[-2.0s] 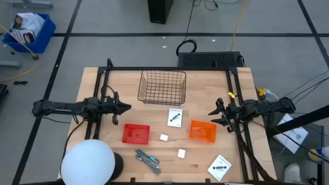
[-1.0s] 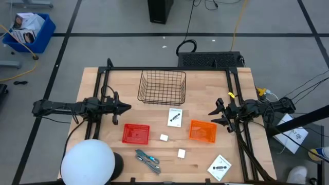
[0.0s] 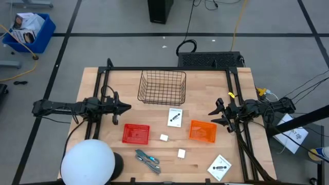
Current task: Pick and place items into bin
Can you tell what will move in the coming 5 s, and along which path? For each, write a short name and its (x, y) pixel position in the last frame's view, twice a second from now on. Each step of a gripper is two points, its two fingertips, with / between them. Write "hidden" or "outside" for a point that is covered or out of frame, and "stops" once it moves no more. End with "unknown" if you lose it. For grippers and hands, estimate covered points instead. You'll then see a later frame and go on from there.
robot's right gripper: (210, 121)/(208, 115) (210, 121)/(208, 115) (211, 120)/(209, 114) (217, 110)/(215, 105) (206, 120)/(203, 115) (181, 138)/(180, 132) (175, 155)/(174, 148) (181, 159)/(180, 149) (180, 158)/(180, 147) (181, 159)/(180, 148) (179, 161)/(178, 151)

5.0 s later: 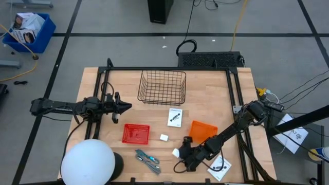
white charger plug: (176, 153) (175, 154) (175, 156) (173, 153) (170, 149) (166, 112) (165, 83) (159, 87) (160, 87) (160, 89) (160, 92)
robot's right gripper: (179, 161)/(178, 151) (175, 162)/(175, 151) (176, 161)/(175, 152) (173, 160)/(173, 154) (168, 152)/(168, 146) (163, 114)/(165, 107) (162, 86)/(164, 80) (158, 88)/(159, 82) (160, 87)/(161, 82) (160, 93)/(161, 88) (161, 95)/(162, 90)

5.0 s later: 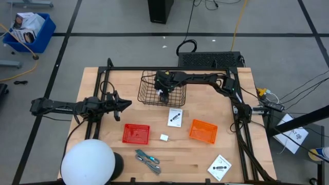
white charger plug: (164, 138) (164, 138) (164, 138) (164, 138) (164, 138) (164, 138) (164, 138) (164, 138) (164, 138) (163, 130) (165, 95)
robot's right gripper: (161, 95)/(162, 90) (161, 94)/(163, 89) (160, 96)/(162, 90) (159, 91)/(161, 85) (160, 100)/(161, 92) (162, 131)/(162, 122) (164, 139)/(164, 129) (163, 141)/(163, 131) (164, 140)/(164, 135) (161, 134)/(161, 129) (165, 94)/(168, 88)

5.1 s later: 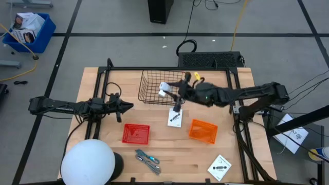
white charger plug: (165, 87) (164, 75) (162, 79) (164, 82) (167, 89) (167, 90) (168, 92) stops
robot's right gripper: (164, 89)/(167, 83) (162, 78)/(164, 73) (162, 83)/(164, 79) (166, 86)/(168, 82) (166, 90)/(168, 87) (165, 91)/(168, 86) (165, 98)/(167, 92) (165, 139)/(166, 132) (160, 158)/(161, 151) (156, 163)/(156, 156) (157, 166)/(156, 158)

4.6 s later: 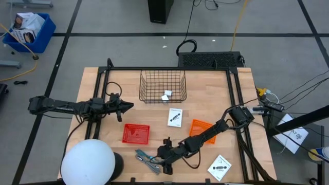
blue-grey utility knife: (147, 156) (147, 156) (146, 159) (152, 153) (157, 144) (155, 134) (149, 122) (144, 113) (144, 120) (142, 125) (139, 128)
bundled grey cable: (149, 164) (149, 164) (148, 169) (148, 174) stops
robot's left gripper: (134, 104)/(134, 105) (134, 104)/(134, 105) (134, 104)/(134, 105) (134, 102)/(134, 103) (134, 104)/(134, 107) (134, 107)/(133, 112) (134, 112)/(132, 116) stops
robot's right gripper: (156, 163)/(157, 156) (157, 165)/(156, 158) (159, 155)/(159, 154) (163, 147)/(163, 147) (167, 140)/(167, 140) (165, 127)/(165, 127) (161, 116)/(161, 116) (156, 108)/(156, 108) (155, 111)/(155, 111) (152, 125)/(152, 125) (148, 124)/(148, 124)

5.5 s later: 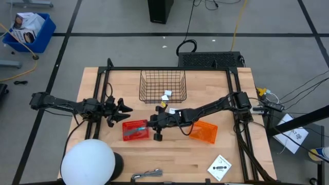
robot's left gripper: (133, 111)/(131, 116) (133, 111)/(131, 116) (134, 112)/(131, 117) (135, 117)/(133, 120) (145, 115)/(144, 119) (151, 116)/(151, 120) (155, 132)/(154, 136) (155, 139)/(153, 143) (153, 153)/(151, 158) (151, 160)/(148, 165) (154, 163)/(150, 168)
robot's right gripper: (146, 124)/(146, 124) (146, 130)/(147, 125) (157, 157)/(156, 152) (161, 156)/(160, 151) (164, 155)/(163, 150) (164, 154)/(163, 150) (170, 145)/(171, 140) (178, 139)/(178, 134) stops

